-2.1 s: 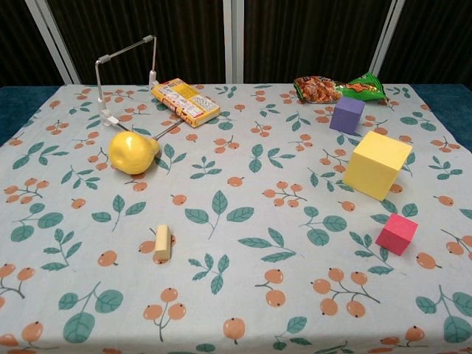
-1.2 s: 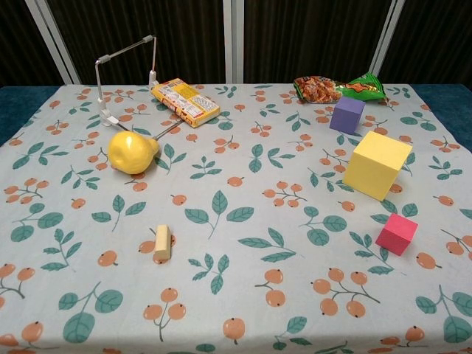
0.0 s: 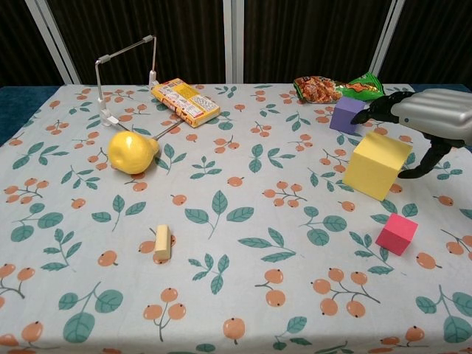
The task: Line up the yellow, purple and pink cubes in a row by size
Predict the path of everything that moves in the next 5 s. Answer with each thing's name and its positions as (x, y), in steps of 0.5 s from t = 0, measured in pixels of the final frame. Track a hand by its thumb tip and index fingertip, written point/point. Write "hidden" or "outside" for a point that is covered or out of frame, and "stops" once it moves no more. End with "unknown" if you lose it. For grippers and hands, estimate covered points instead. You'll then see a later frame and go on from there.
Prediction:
yellow cube: (378, 165) (350, 140) (314, 143) (276, 155) (274, 156) (274, 156) (275, 159) (276, 166) stops
right robot hand: (399, 176)/(352, 122) (370, 150)/(339, 107) (327, 153)/(305, 113) (294, 164)/(270, 103) (324, 139)/(304, 69) (301, 137)/(283, 71) (304, 153)/(275, 86) (314, 160)/(287, 90) (348, 138)/(324, 73) (362, 117)/(348, 66) (347, 120)/(340, 78)

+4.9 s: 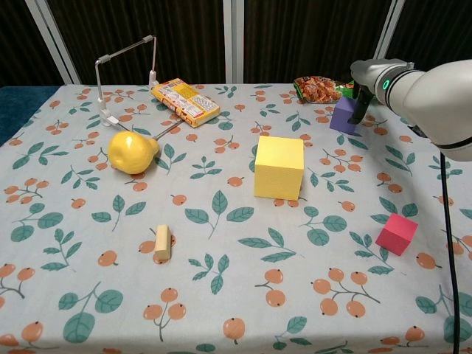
purple cube: (347, 115) (345, 114) (351, 107) (356, 141) (324, 166) (318, 174) (318, 175) (314, 174) (309, 173) stops
right robot hand: (349, 122)/(341, 76) (341, 114)/(336, 88) (349, 106)/(349, 87) (359, 142)/(351, 118) (325, 169)/(316, 143) (322, 181)/(307, 144) (358, 166)/(329, 98) (334, 170)/(306, 104) (336, 168)/(309, 100) (401, 209)/(355, 150) (426, 243)/(375, 199)

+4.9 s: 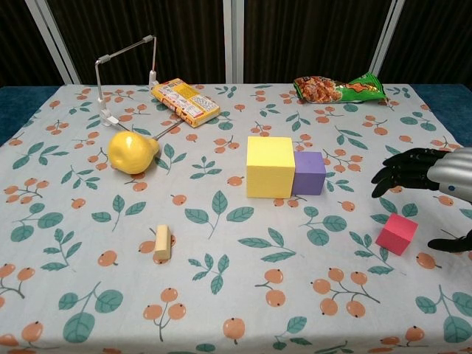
yellow cube: (271, 167) (271, 167) (271, 167) (271, 167) (271, 167) (271, 167) (271, 167) (268, 167) (266, 166) (260, 166) (256, 166)
purple cube: (308, 173) (308, 173) (308, 173) (308, 173) (308, 173) (308, 173) (308, 173) (305, 171) (303, 170) (297, 170) (293, 169)
pink cube: (397, 234) (398, 232) (386, 170) (353, 171) (339, 175) (336, 177) (336, 177) (330, 175) (328, 175) (322, 174) (318, 173)
right robot hand: (428, 244)/(373, 195) (412, 239)/(387, 221) (395, 178)/(382, 156) (359, 179)/(349, 156) (342, 182)/(331, 152) (358, 176)/(343, 133) (358, 178)/(343, 129) (344, 182)/(326, 132) (348, 180)/(330, 128) (339, 175)/(320, 124) (331, 172)/(312, 122)

